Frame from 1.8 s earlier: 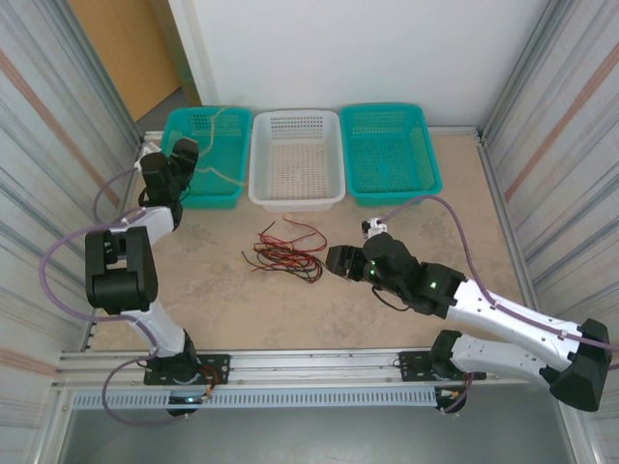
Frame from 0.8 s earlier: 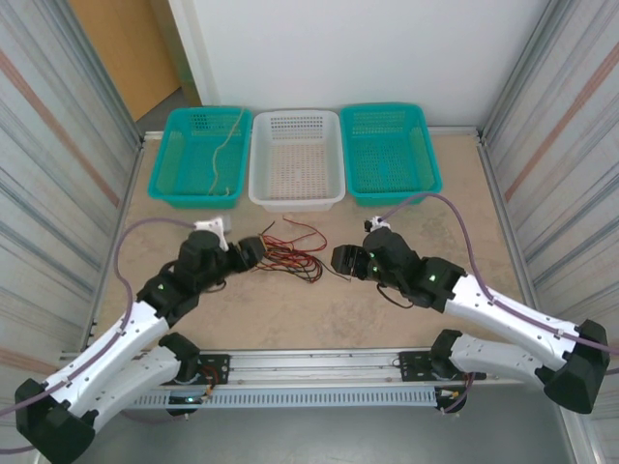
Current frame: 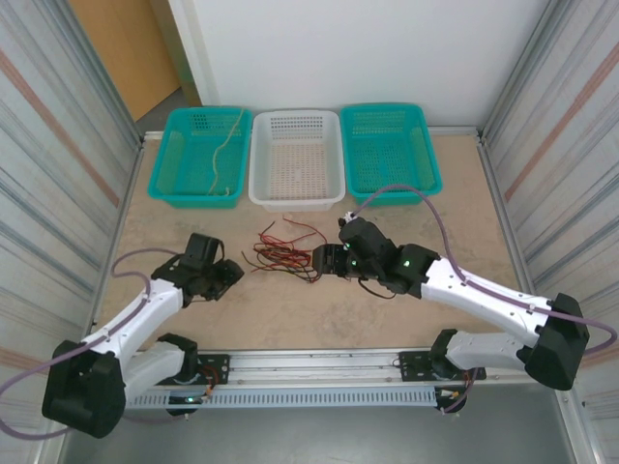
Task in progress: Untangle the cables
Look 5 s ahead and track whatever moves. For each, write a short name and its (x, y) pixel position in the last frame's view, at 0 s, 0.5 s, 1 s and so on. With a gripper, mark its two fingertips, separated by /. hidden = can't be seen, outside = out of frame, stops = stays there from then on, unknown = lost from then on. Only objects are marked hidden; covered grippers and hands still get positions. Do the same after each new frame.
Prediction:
robot's left gripper: (229, 285)/(240, 275) (237, 282)/(247, 272) (236, 274)/(245, 265) (232, 257)/(237, 253) (230, 274)/(239, 267) (232, 275)/(242, 266) (234, 270)/(244, 261) (235, 269)/(245, 261) (240, 265)/(247, 260) (235, 256)/(245, 249) (242, 260)/(247, 256)
robot's right gripper: (316, 258)/(336, 258) (311, 269)/(328, 268) (306, 278)/(321, 276) (298, 281)/(313, 278) (290, 276)/(304, 273) (290, 276)/(304, 273) (292, 278)/(306, 275) (295, 279)/(308, 276) (297, 278)/(311, 275) (302, 273)/(316, 271) (302, 272)/(316, 270)

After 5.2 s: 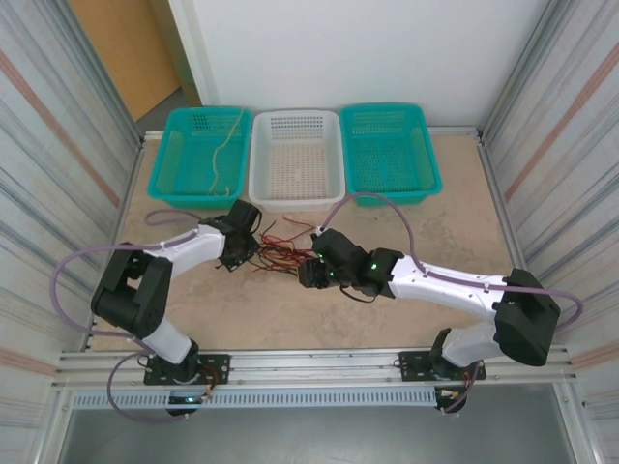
yellow cable: (285, 259) (285, 259) (285, 259) (285, 259) (285, 260) (285, 260) (285, 261) (284, 257) (279, 250) (278, 247) (276, 238)
robot's left gripper: (244, 255)/(245, 255) (235, 273)/(241, 269) (235, 260)/(244, 252) (245, 260)/(253, 251) (246, 266)/(254, 256) (248, 267)/(252, 261) (248, 265)/(249, 264) (253, 238)/(253, 238) (263, 223)/(264, 222) (266, 215)/(267, 215) (255, 215)/(270, 210)
robot's right gripper: (302, 272)/(316, 270) (303, 272)/(316, 270) (305, 275)/(317, 272) (305, 275)/(317, 272) (307, 276)/(320, 274) (309, 275)/(321, 272) (312, 270)/(324, 268) (314, 270)/(326, 268) (285, 254)/(300, 248) (269, 239)/(281, 234) (269, 230)/(269, 230)

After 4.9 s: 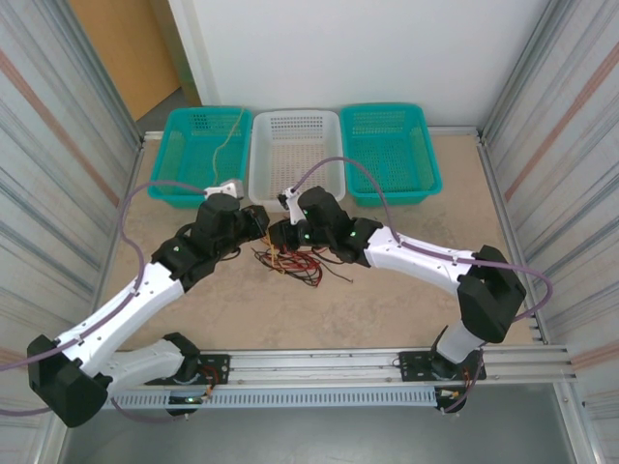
yellow cable: (275, 246) (283, 205) (289, 201) (290, 203) (291, 206) (292, 208) (292, 208) (292, 209) (291, 211) (282, 206) (257, 195)
red cable: (295, 242) (299, 247) (305, 265) (305, 265) (305, 265) (305, 265) (305, 266) (305, 266) (305, 266) (303, 263) (296, 263)
black cable: (293, 263) (284, 271) (273, 273) stops
robot's left gripper: (262, 214)/(266, 212) (240, 215)/(259, 208) (260, 216)/(274, 214) (272, 217)/(286, 218) (274, 218)/(290, 222) (285, 212)/(300, 221) (282, 217)/(298, 227) (283, 218)/(296, 228) (293, 222)/(297, 225) (283, 211)/(284, 212) (262, 190)/(263, 190)
robot's right gripper: (269, 231)/(269, 231) (285, 189)/(285, 189) (291, 181)/(291, 181) (285, 187)/(285, 187) (290, 192)/(290, 192) (289, 193)/(289, 193) (292, 197)/(292, 197) (291, 198)/(291, 198) (289, 202)/(289, 202) (287, 200)/(302, 195) (327, 204)/(349, 201)

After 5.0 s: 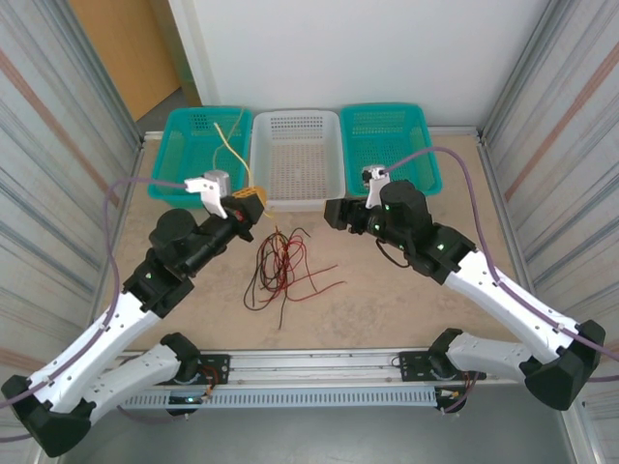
yellow cable: (257, 195) (244, 189) (240, 183) (240, 180) (241, 178) (242, 179) (245, 181) (235, 196) (224, 207) (234, 188) (233, 162)
red cable: (296, 263) (291, 260) (285, 261) (285, 261) (285, 261) (285, 263) (291, 255) (306, 251) (313, 254) (311, 259) (290, 273)
red cable: (286, 271) (281, 268) (275, 265) (274, 265) (275, 265) (276, 266) (279, 262) (292, 259) (297, 264) (296, 268) (282, 276)
black cable: (271, 270) (269, 268) (267, 265) (267, 264) (268, 263) (268, 264) (269, 261) (279, 258) (285, 260) (285, 263) (272, 275)
robot's left gripper: (263, 190)/(264, 191) (250, 178)/(251, 178) (246, 168)/(247, 168) (252, 162)/(253, 162) (253, 163)/(253, 163) (254, 168)/(255, 168) (254, 171)/(254, 171) (223, 181)/(224, 181) (177, 202)/(178, 202) (239, 166)/(239, 166) (228, 145)/(229, 145)
robot's right gripper: (327, 203)/(349, 201) (328, 217)/(350, 215) (328, 220)/(350, 219) (291, 234)/(312, 230) (288, 231)/(306, 229) (275, 237)/(294, 230) (284, 230)/(290, 228) (326, 223)/(326, 223) (341, 230)/(341, 230) (304, 222)/(330, 220) (320, 247)/(340, 247)

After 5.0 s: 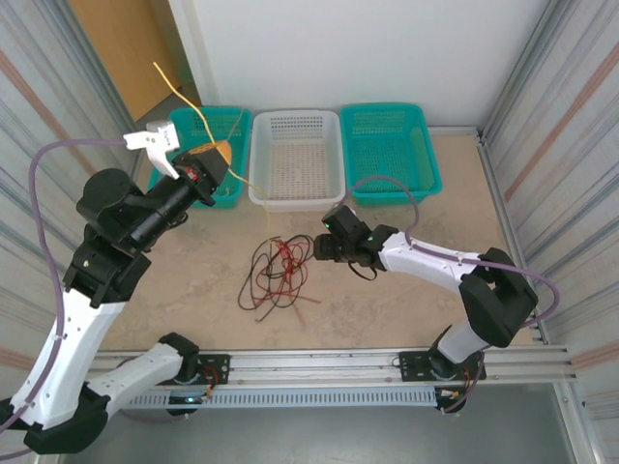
yellow cable: (233, 162) (247, 164) (246, 150) (233, 130) (203, 110) (193, 108) (202, 131) (216, 145) stops
red cable: (290, 273) (273, 280) (287, 269) (298, 271) (304, 271) stops
red cable: (282, 276) (273, 283) (279, 278) (289, 280) (293, 281) stops
robot's left gripper: (228, 145)/(229, 145) (243, 143)/(244, 143) (247, 132)/(248, 133) (221, 106)/(221, 106) (190, 83)/(192, 83) (176, 74)/(177, 74) (199, 99)/(208, 100) (188, 123)/(215, 126) (256, 174)/(278, 182) (292, 248)/(306, 256) (191, 202)/(205, 201)
robot's right gripper: (321, 247)/(341, 247) (284, 253)/(308, 244) (303, 236)/(315, 235) (320, 254)/(333, 254) (316, 239)/(339, 236) (332, 255)/(356, 253) (324, 260)/(354, 249) (325, 261)/(356, 251) (307, 258)/(336, 251) (306, 259)/(335, 254) (309, 262)/(337, 258)

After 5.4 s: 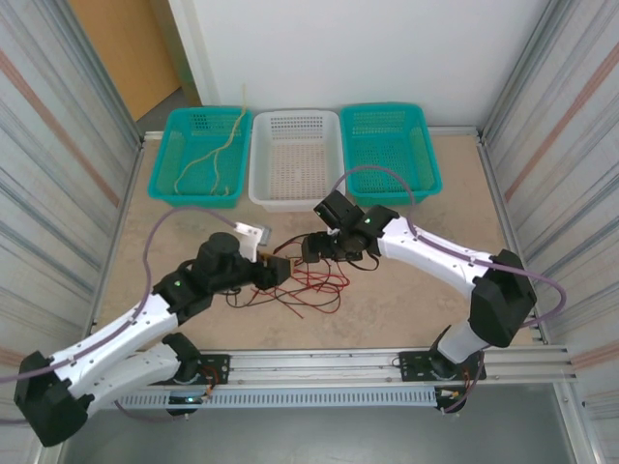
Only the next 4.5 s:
red cable: (308, 272) (308, 267) (311, 241) (304, 200) (345, 167) (387, 133) (376, 157) (368, 176) stops
robot's left gripper: (280, 258)/(293, 263) (280, 263)/(292, 265) (284, 250)/(297, 255) (296, 234)/(309, 246) (262, 236)/(283, 238) (236, 246)/(258, 244) (235, 259)/(256, 256) (238, 263)/(258, 259) (242, 265)/(261, 260) (243, 268)/(262, 263)
robot's right gripper: (309, 255)/(337, 253) (325, 253)/(329, 252) (327, 231)/(327, 231) (327, 194)/(327, 194) (389, 127)/(389, 127) (398, 123)/(398, 123) (363, 173)/(363, 173) (355, 185)/(355, 185) (352, 187)/(355, 188) (361, 164)/(374, 167)

